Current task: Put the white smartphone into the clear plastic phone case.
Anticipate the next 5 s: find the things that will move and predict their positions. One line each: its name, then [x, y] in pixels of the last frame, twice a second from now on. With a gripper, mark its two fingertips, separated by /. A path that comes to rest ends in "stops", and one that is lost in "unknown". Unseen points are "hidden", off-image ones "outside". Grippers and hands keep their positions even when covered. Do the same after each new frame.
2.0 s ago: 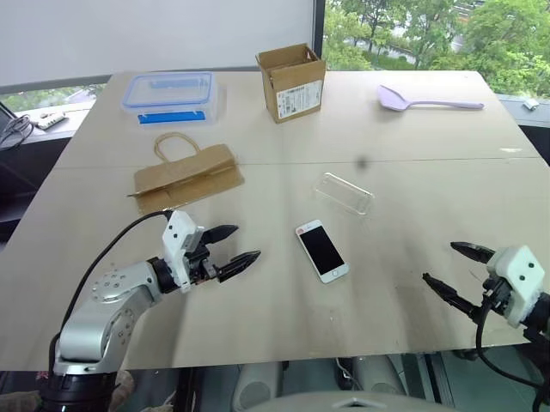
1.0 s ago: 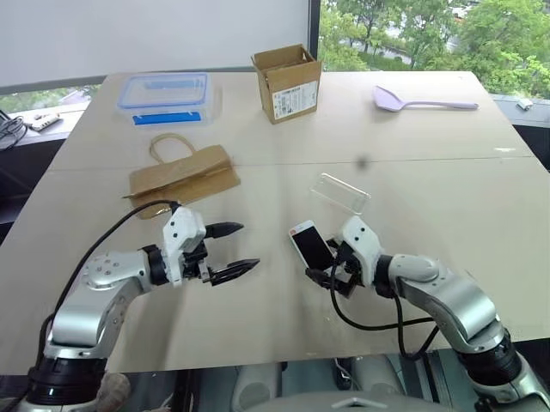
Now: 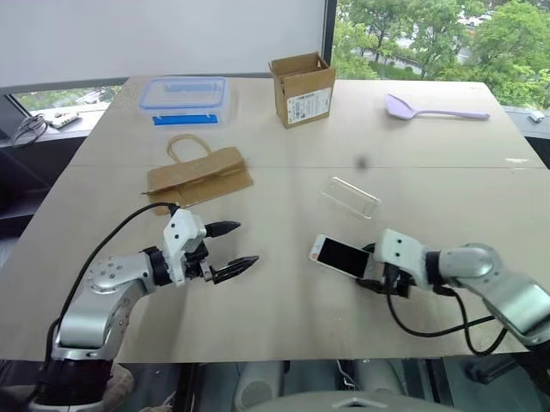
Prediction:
white smartphone: [342, 257] [332, 253] [324, 251] [324, 248] [334, 245] [334, 244] [338, 245] [345, 248] [352, 251] [348, 251] [347, 251]
clear plastic phone case: [351, 198] [333, 196] [322, 196] [324, 196] [335, 196] [335, 196] [339, 197] [342, 197] [345, 197] [337, 192] [309, 191]
left gripper: [241, 224]/[260, 257] [244, 220]/[265, 252] [252, 219]/[273, 250] [252, 216]/[273, 247] [248, 218]/[269, 249] [242, 226]/[262, 257] [246, 227]/[264, 259] [280, 201]/[293, 233] [313, 175]/[321, 207] [321, 192]/[324, 204] [302, 201]/[302, 205]
right gripper: [363, 249]/[355, 280] [357, 240]/[346, 273] [338, 235]/[329, 267] [323, 242]/[321, 262] [337, 244]/[336, 258] [334, 233]/[334, 258] [342, 229]/[341, 260] [375, 227]/[363, 261] [408, 226]/[386, 262] [421, 234]/[389, 265] [418, 244]/[385, 275]

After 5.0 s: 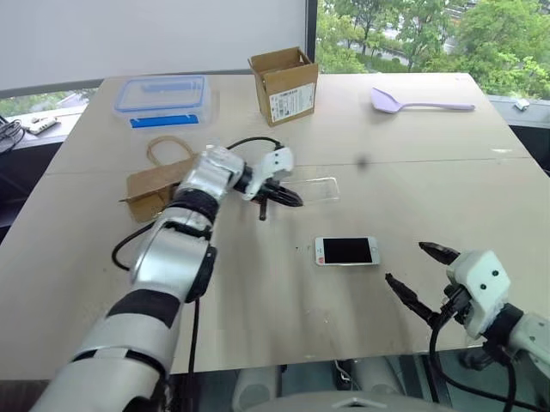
white smartphone: [347, 251] [349, 251] [346, 251] [353, 250] [356, 248] [357, 246] [358, 243] [314, 241] [306, 238] [303, 239] [298, 246]
clear plastic phone case: [309, 191] [279, 227] [280, 245] [288, 246] [290, 244] [291, 242] [293, 241] [292, 243] [288, 243] [287, 243] [287, 249]
left gripper: [302, 201]/[302, 205] [268, 241]/[269, 245] [267, 259]/[268, 264] [278, 252]/[278, 263] [280, 237]/[280, 267] [269, 235]/[274, 275] [255, 244]/[264, 287] [237, 239]/[249, 275] [233, 239]/[247, 274] [233, 241]/[247, 276] [236, 237]/[250, 271]
right gripper: [418, 244]/[385, 275] [394, 244]/[370, 281] [393, 249]/[374, 288] [386, 245]/[369, 285] [371, 236]/[362, 275] [364, 229]/[360, 265] [361, 229]/[361, 258] [319, 226]/[318, 256] [310, 223]/[308, 252] [308, 223]/[308, 253] [306, 229]/[305, 259]

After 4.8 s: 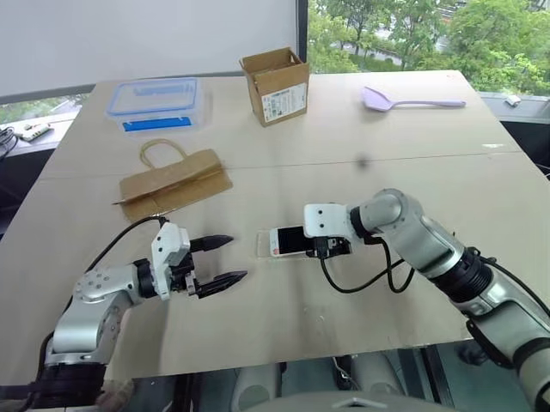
white smartphone: [302, 239] [292, 256] [290, 251] [288, 248] [288, 249] [308, 241] [312, 242] [317, 242] [319, 242] [317, 242] [315, 243]
clear plastic phone case: [289, 244] [284, 257] [284, 258] [283, 258] [284, 256] [296, 246] [296, 247] [296, 248] [295, 249] [293, 250] [290, 251]
left gripper: [234, 238]/[248, 272] [240, 235]/[253, 270] [244, 232]/[259, 266] [246, 230]/[260, 264] [236, 251]/[251, 287] [245, 238]/[260, 271] [240, 242]/[253, 277] [235, 246]/[246, 282] [237, 245]/[248, 283] [245, 238]/[257, 276] [248, 235]/[262, 272]
right gripper: [307, 224]/[306, 253] [305, 236]/[304, 269] [296, 228]/[295, 262] [297, 230]/[294, 267] [293, 233]/[290, 266] [312, 225]/[310, 258] [315, 225]/[317, 261] [319, 225]/[323, 263] [318, 220]/[323, 258] [312, 213]/[314, 235] [303, 215]/[303, 220]

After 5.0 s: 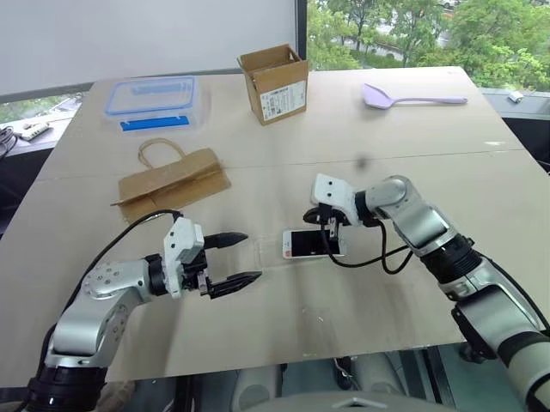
white smartphone: [315, 243] [315, 243] [315, 243] [315, 240] [315, 240] [315, 239] [315, 239] [308, 241] [298, 242] stops
left gripper: [248, 235]/[262, 272] [244, 241]/[257, 277] [241, 245]/[253, 282] [237, 246]/[250, 283] [235, 249]/[246, 286] [234, 251]/[245, 288] [236, 251]/[248, 288] [240, 248]/[252, 285] [245, 242]/[259, 278] [250, 238]/[265, 274] [246, 244]/[258, 273]
right gripper: [303, 215]/[303, 220] [300, 227]/[300, 232] [300, 235]/[300, 240] [296, 246]/[297, 251] [316, 230]/[317, 250] [330, 220]/[329, 252] [328, 223]/[328, 257] [321, 223]/[322, 257] [311, 222]/[314, 257] [310, 223]/[314, 258] [311, 229]/[314, 256]

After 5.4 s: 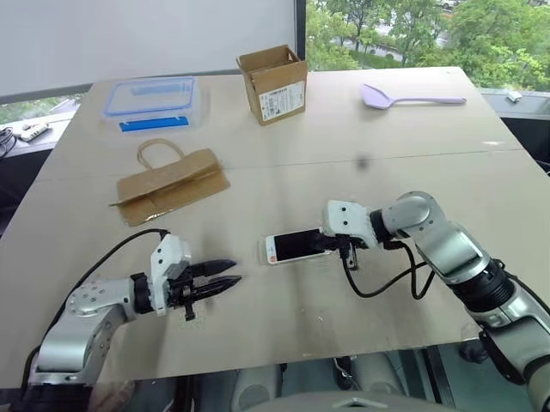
left gripper: [237, 263]/[242, 276] [233, 272]/[234, 276] [231, 276]/[232, 280] [229, 280]/[230, 283] [227, 280]/[228, 284] [227, 280]/[228, 283] [228, 280]/[229, 283] [229, 280]/[230, 283] [230, 280]/[231, 283] stops
right gripper: [312, 240]/[312, 245] [280, 249]/[281, 253] [274, 254]/[275, 258] [274, 256]/[275, 260] [285, 261]/[286, 266] [291, 270]/[292, 274] [292, 271]/[293, 276] [291, 268]/[292, 272] [283, 260]/[284, 264] [277, 253]/[278, 258] [279, 250]/[280, 254]

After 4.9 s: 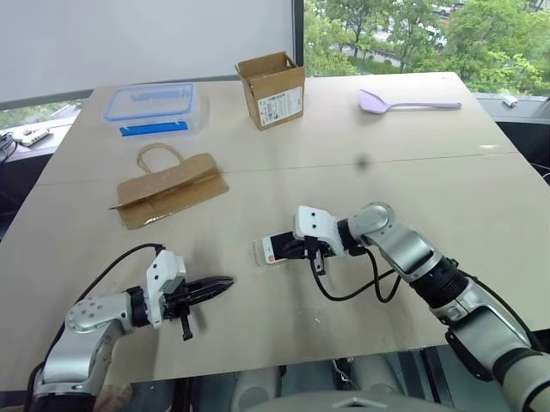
left gripper: [233, 278]/[234, 282] [235, 279]/[235, 282] [233, 280]/[234, 283] [232, 278]/[233, 281] [233, 275]/[234, 278] [235, 274]/[236, 278] [235, 276]/[236, 280] [236, 277]/[237, 280] [238, 276]/[239, 279] [242, 272]/[243, 276] [244, 270]/[245, 274]
right gripper: [280, 250]/[281, 254] [277, 251]/[278, 255] [277, 261]/[278, 265] [283, 276]/[284, 280] [284, 255]/[284, 269] [283, 213]/[281, 242] [281, 240]/[281, 244] [277, 248]/[277, 253] [288, 235]/[288, 239] [308, 212]/[308, 215] [314, 226]/[315, 230]

